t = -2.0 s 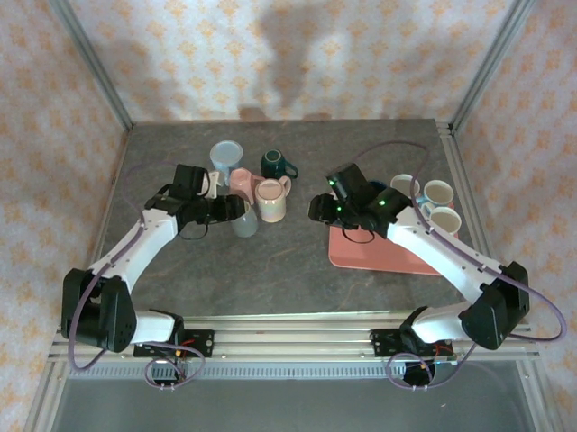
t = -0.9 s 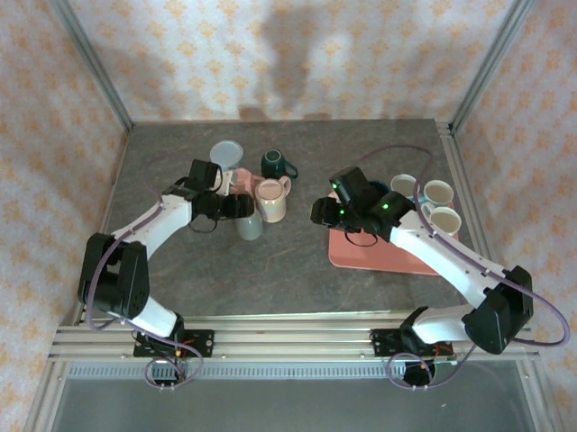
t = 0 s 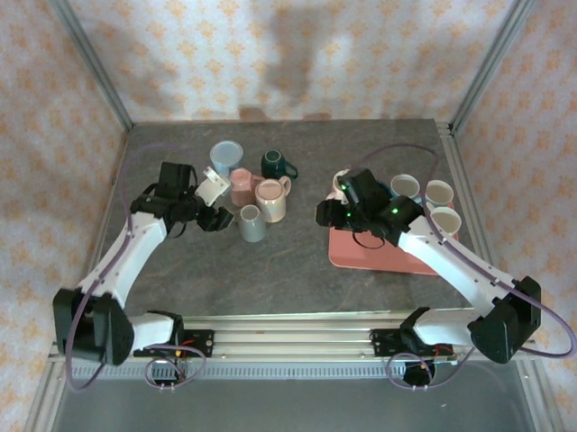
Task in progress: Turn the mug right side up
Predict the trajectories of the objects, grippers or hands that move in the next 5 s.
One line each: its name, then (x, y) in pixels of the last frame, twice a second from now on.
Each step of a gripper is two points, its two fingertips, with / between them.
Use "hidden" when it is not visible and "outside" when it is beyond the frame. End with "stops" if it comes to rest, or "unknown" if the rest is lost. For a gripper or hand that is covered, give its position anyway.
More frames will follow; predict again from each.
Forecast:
grey mug: (252, 223) (252, 223) (252, 223) (253, 225) (255, 228) (254, 233) (256, 235) (260, 232) (260, 212) (257, 171) (258, 145)
left gripper: (229, 220)/(234, 214) (229, 216)/(233, 211) (231, 220)/(236, 212) (234, 226)/(240, 216) (237, 230)/(242, 221) (237, 235)/(241, 228) (241, 236)/(243, 231) (246, 236)/(246, 232) (249, 223)/(248, 219) (250, 190)/(249, 185) (252, 172)/(253, 164)
right gripper: (317, 218)/(317, 212) (318, 216)/(318, 211) (318, 210)/(318, 205) (319, 207)/(319, 202) (321, 206)/(321, 200) (323, 205)/(323, 200) (324, 205)/(324, 199) (327, 205)/(327, 200) (327, 206)/(327, 201) (317, 199)/(317, 195) (299, 186)/(300, 181)

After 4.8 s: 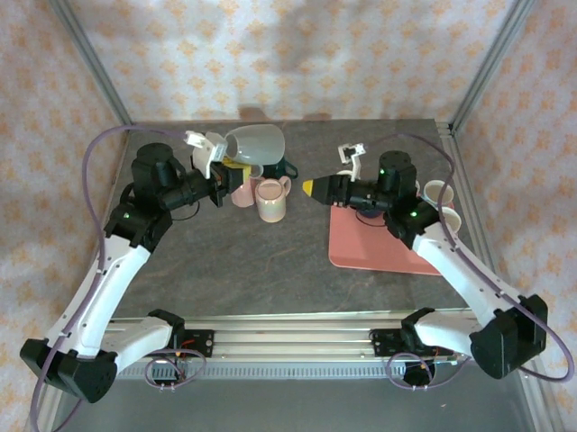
grey mug: (255, 148) (263, 142) (270, 136) (274, 133) (273, 127) (274, 128) (292, 137) (327, 164) (366, 198) (381, 211) (397, 223)
left gripper: (251, 172)/(250, 166) (255, 172)/(258, 161) (259, 171)/(265, 157) (262, 172)/(269, 155) (262, 168)/(270, 150) (267, 172)/(266, 152) (268, 176)/(258, 157) (270, 188)/(254, 170) (273, 208)/(257, 189) (278, 220)/(263, 199) (283, 231)/(269, 209)
right gripper: (303, 189)/(303, 185) (292, 182)/(296, 174) (282, 176)/(289, 163) (278, 169)/(282, 157) (280, 160)/(282, 151) (281, 159)/(283, 152) (300, 168)/(303, 161) (334, 192)/(336, 186) (367, 222)/(368, 217) (378, 229)/(380, 225) (389, 237)/(393, 233)

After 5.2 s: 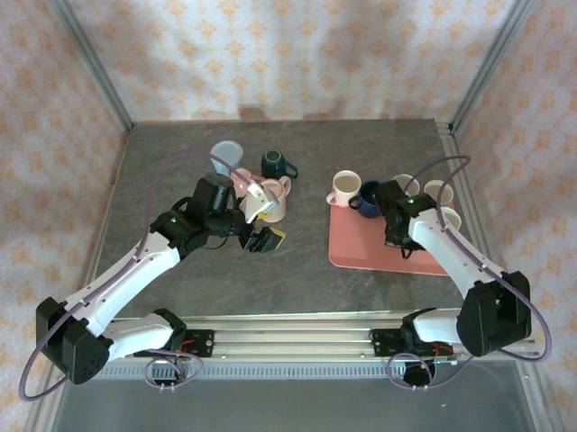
left gripper: (285, 236)/(271, 213) (285, 236)/(271, 214) (283, 239)/(270, 216) (282, 238)/(270, 215) (278, 229)/(262, 209) (274, 217)/(270, 203) (275, 196)/(262, 198) (272, 191)/(243, 207) (272, 192)/(243, 207) (272, 193)/(243, 209) (269, 199)/(240, 215)
right gripper: (394, 240)/(398, 237) (397, 240)/(400, 237) (398, 239)/(402, 236) (394, 237)/(407, 236) (394, 227)/(406, 226) (349, 205)/(351, 196) (305, 205)/(314, 188) (290, 196)/(294, 180) (289, 195)/(289, 180) (287, 194)/(286, 182) (290, 206)/(286, 196)

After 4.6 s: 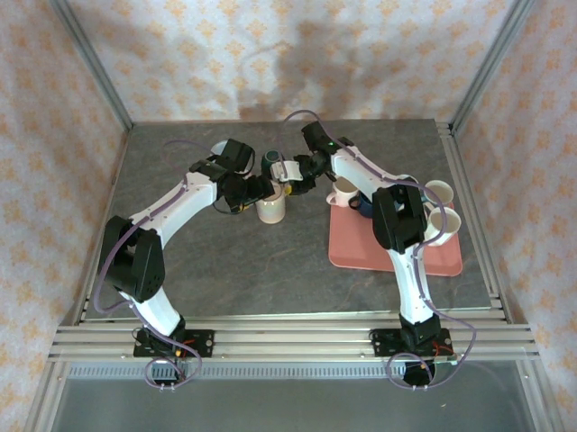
large pearly pink mug: (271, 202) (267, 211) (267, 212) (267, 214) (269, 216) (272, 216) (274, 202) (277, 178) (282, 156) (286, 151) (287, 149)
left gripper: (271, 193)/(243, 210) (269, 201)/(240, 216) (264, 198)/(236, 215) (260, 196)/(233, 214) (253, 198)/(227, 216) (245, 202)/(220, 221) (241, 200)/(223, 222) (239, 188)/(233, 211) (249, 171)/(251, 197) (270, 170)/(271, 191) (273, 166)/(276, 183)
right gripper: (287, 193)/(285, 183) (290, 209)/(287, 199) (286, 215)/(285, 206) (281, 222)/(284, 214) (280, 225)/(284, 219) (279, 224)/(284, 219) (279, 211)/(283, 205) (281, 189)/(285, 182) (284, 171)/(289, 164) (287, 165)/(292, 159) (287, 163)/(293, 157)

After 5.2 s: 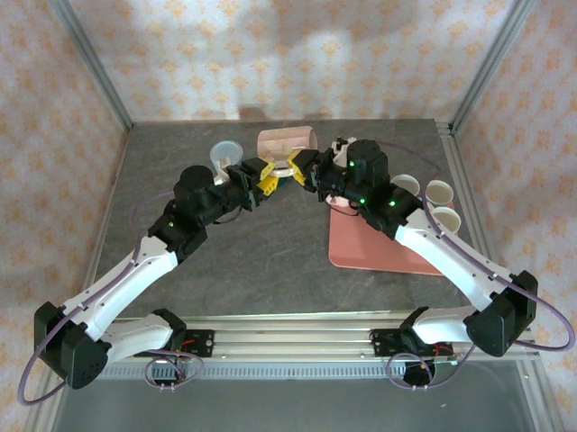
large pearly pink mug: (287, 149) (289, 148) (287, 149) (287, 153) (284, 151) (284, 151) (299, 170) (320, 192) (348, 215) (363, 221) (372, 222)
left gripper: (274, 165)/(278, 180) (275, 163)/(279, 178) (277, 163)/(280, 178) (279, 165)/(281, 180) (279, 164)/(278, 177) (279, 166)/(277, 175) (289, 183)/(288, 184) (308, 204)/(306, 200) (333, 228)/(331, 223) (347, 233)/(345, 228) (356, 234)/(354, 229)
right gripper: (288, 162)/(293, 156) (289, 161)/(294, 154) (288, 162)/(293, 155) (288, 166)/(293, 159) (292, 173)/(292, 161) (305, 183)/(301, 164) (357, 191)/(352, 174) (389, 204)/(382, 187) (405, 221)/(393, 202) (415, 233)/(398, 213) (419, 239)/(401, 220)

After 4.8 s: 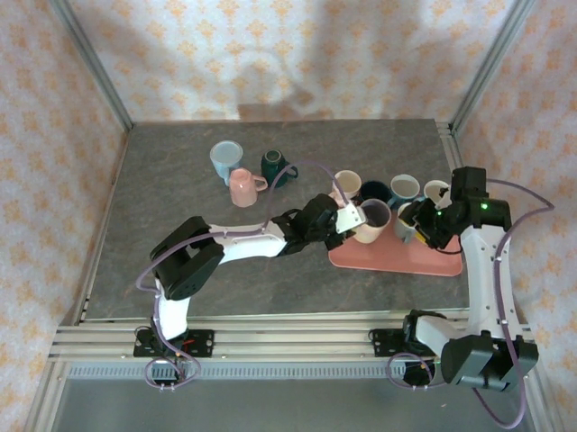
left gripper: (354, 233)/(352, 229) (360, 235)/(357, 230) (363, 236)/(359, 230) (367, 233)/(358, 221) (335, 214)/(323, 203) (265, 187)/(253, 182) (234, 179)/(224, 177) (244, 164)/(232, 170) (248, 164)/(235, 170) (252, 163)/(238, 170) (255, 163)/(241, 170)
right gripper: (419, 239)/(401, 220) (419, 239)/(401, 220) (419, 239)/(401, 220) (420, 239)/(402, 219) (410, 237)/(391, 218) (363, 221)/(350, 206) (309, 194)/(308, 181) (295, 171)/(297, 161) (293, 173)/(294, 164) (291, 176)/(291, 167) (288, 178)/(288, 170)

